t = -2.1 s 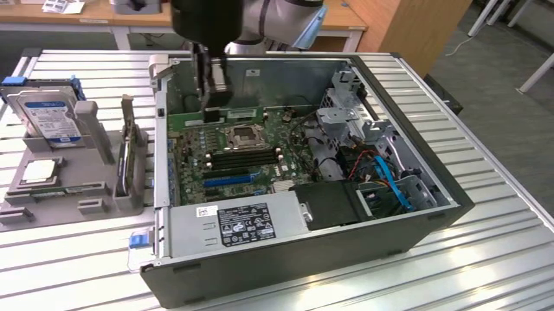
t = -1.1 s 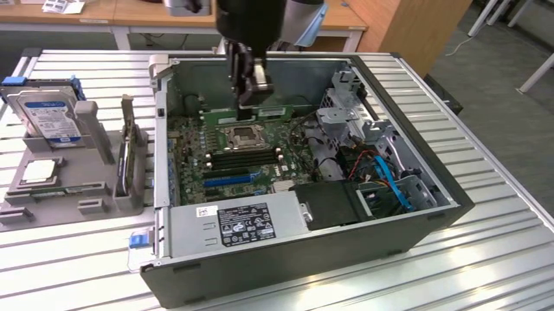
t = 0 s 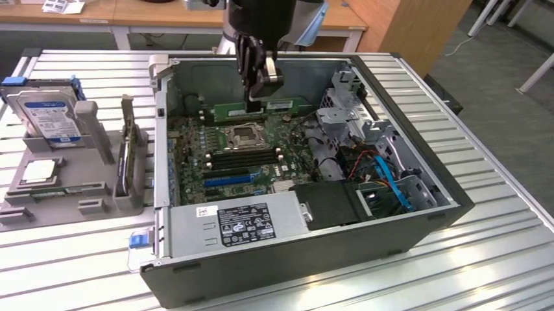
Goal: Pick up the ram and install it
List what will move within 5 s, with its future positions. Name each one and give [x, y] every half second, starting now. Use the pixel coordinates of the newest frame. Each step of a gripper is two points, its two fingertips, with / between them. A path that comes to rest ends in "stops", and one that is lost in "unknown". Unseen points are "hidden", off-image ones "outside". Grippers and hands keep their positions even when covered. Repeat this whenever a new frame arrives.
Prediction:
green RAM stick: [257, 110] [258, 107] [259, 105] [259, 105] [259, 105] [259, 105] [258, 105] [257, 103] [256, 100] stops
gripper: [250, 107]/[251, 109] [252, 103]/[253, 104] [252, 103]/[253, 104] [252, 103]/[253, 104] [252, 103]/[253, 104] [252, 103]/[253, 104] [252, 103]/[252, 104] [251, 101]/[252, 102] [250, 97]/[251, 98] stops

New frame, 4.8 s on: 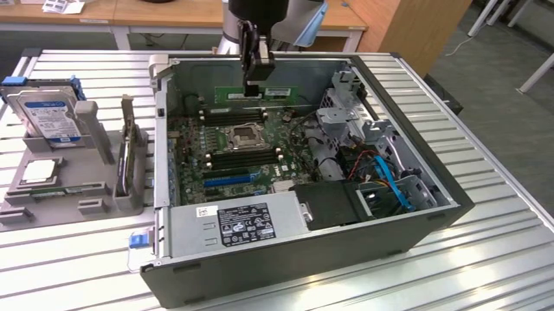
green RAM stick: [255, 95] [255, 99] [255, 104] [255, 110] [254, 113] [254, 117] [254, 121] [253, 124] [252, 128] [251, 131] [250, 134]
gripper: [249, 92]/[250, 94] [249, 97]/[249, 98] [249, 102]/[249, 104] [249, 106]/[249, 108] [249, 110]/[249, 111] [248, 115]/[249, 116] [248, 119]/[248, 120] [246, 123]/[247, 124] [245, 127]/[246, 128] [245, 131]/[245, 132] [244, 134]/[245, 136]

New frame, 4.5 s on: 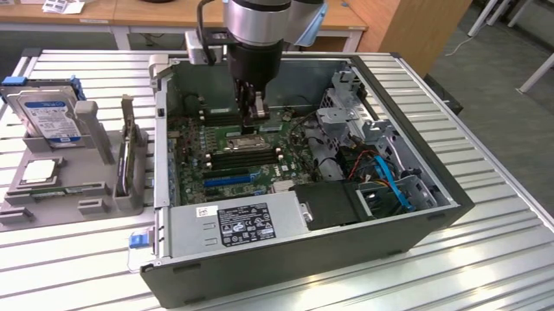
green RAM stick: [251, 131] [250, 134] [249, 136] [249, 139] [248, 140] [246, 145] [245, 147] [245, 148] [245, 150] [244, 153] [244, 155]
gripper: [245, 131]/[245, 132] [244, 134]/[245, 136] [244, 138]/[244, 139] [243, 139]/[243, 140] [241, 138]/[242, 139] [241, 143]/[241, 144] [240, 148]/[241, 150] [240, 146]/[240, 147] [239, 149]/[240, 151] stops

